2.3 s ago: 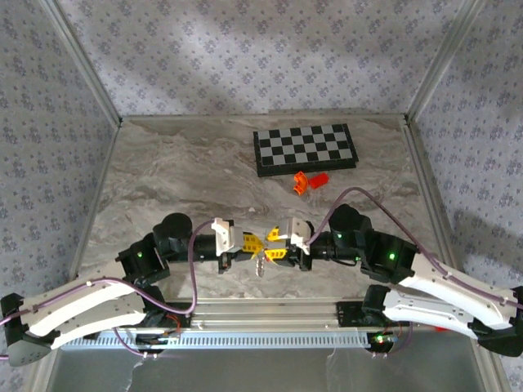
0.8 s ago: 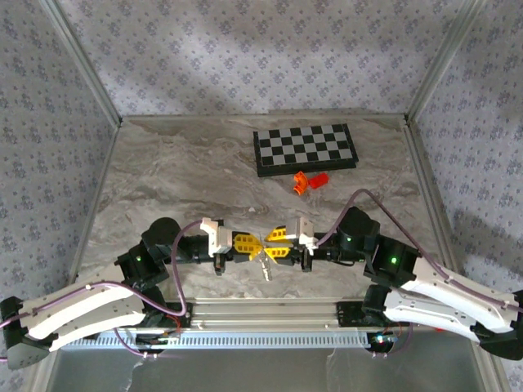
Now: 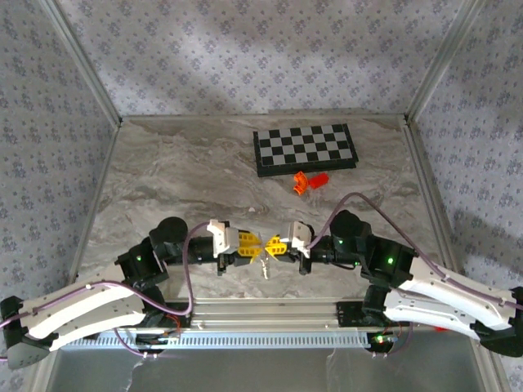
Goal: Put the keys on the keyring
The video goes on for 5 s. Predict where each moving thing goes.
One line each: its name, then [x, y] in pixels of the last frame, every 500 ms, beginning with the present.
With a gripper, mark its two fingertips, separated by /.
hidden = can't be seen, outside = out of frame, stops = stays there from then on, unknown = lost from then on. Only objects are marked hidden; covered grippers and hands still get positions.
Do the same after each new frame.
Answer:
key with red tag: [265, 265] [265, 264] [265, 263] [266, 262] [262, 263] [266, 265] [274, 261] [270, 262] [274, 257] stops
robot's left gripper: [261, 242]/[261, 248] [257, 235]/[259, 245] [262, 238]/[264, 247] [265, 245]/[265, 245] [266, 243]/[266, 243] [268, 243]/[268, 243] [269, 245]/[269, 245] [269, 243]/[269, 243] [268, 238]/[268, 238] [273, 237]/[273, 237] [274, 239]/[274, 239]
robot's right gripper: [267, 247]/[267, 247] [272, 244]/[272, 243] [270, 247]/[270, 247] [269, 248]/[269, 248] [268, 249]/[269, 242] [270, 247]/[271, 241] [272, 248]/[273, 242] [273, 245]/[273, 245] [273, 242]/[273, 241] [276, 241]/[277, 235] [277, 243]/[278, 237]

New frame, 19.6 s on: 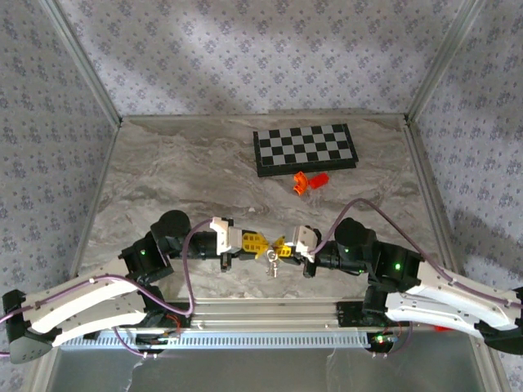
metal keyring plate with small rings: [269, 254] [271, 252] [270, 254] [270, 255] [270, 256] [271, 248] [272, 237] [274, 227] [263, 210] [250, 191] [240, 193]
key with red tag: [274, 258] [276, 252] [276, 252] [277, 250] [277, 248] hidden hidden hidden hidden hidden [242, 175]
robot's left gripper: [268, 244]/[268, 244] [270, 243]/[270, 243] [268, 245]/[268, 245] [268, 247]/[268, 247] [267, 246]/[267, 246] [266, 246]/[266, 246] [263, 241]/[265, 247] [244, 230]/[255, 252] [233, 223]/[252, 250] [228, 221]/[249, 246] [226, 219]/[248, 244]
robot's right gripper: [273, 249]/[273, 248] [276, 246]/[276, 246] [278, 244]/[278, 244] [277, 244]/[277, 244] [277, 241]/[277, 240] [276, 240]/[276, 240] [276, 237]/[276, 237] [278, 215]/[278, 215] [271, 194]/[271, 194] [254, 176]/[254, 175] [243, 178]/[243, 178]

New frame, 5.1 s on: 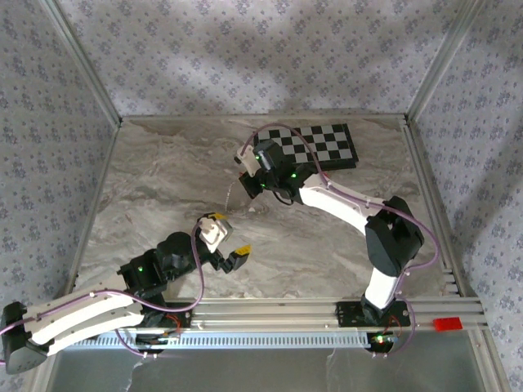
metal keyring plate with small rings: [239, 194] [240, 203] [243, 212] [247, 219] [252, 224] [256, 227] [259, 229] stops
key with red tag: [242, 175] [249, 189] [259, 203] [267, 216] [276, 231] [283, 236] [289, 242] [294, 246] stops
robot's left gripper: [226, 219]/[248, 244] [226, 219]/[248, 244] [226, 219]/[248, 244] [226, 219]/[248, 244] [226, 219]/[248, 244] [228, 219]/[250, 243] [229, 214]/[252, 238] [212, 202]/[240, 219] [160, 196]/[194, 199] [138, 212]/[171, 209] [134, 220]/[166, 216]
robot's right gripper: [243, 178]/[243, 178] [252, 192]/[253, 192] [260, 204]/[260, 204] [269, 218]/[269, 217] [278, 233]/[278, 233] [286, 243]/[286, 243] [287, 244]/[294, 241] [299, 227]/[322, 217] [320, 208]/[349, 202] [336, 202]/[367, 201] [346, 205]/[377, 205]

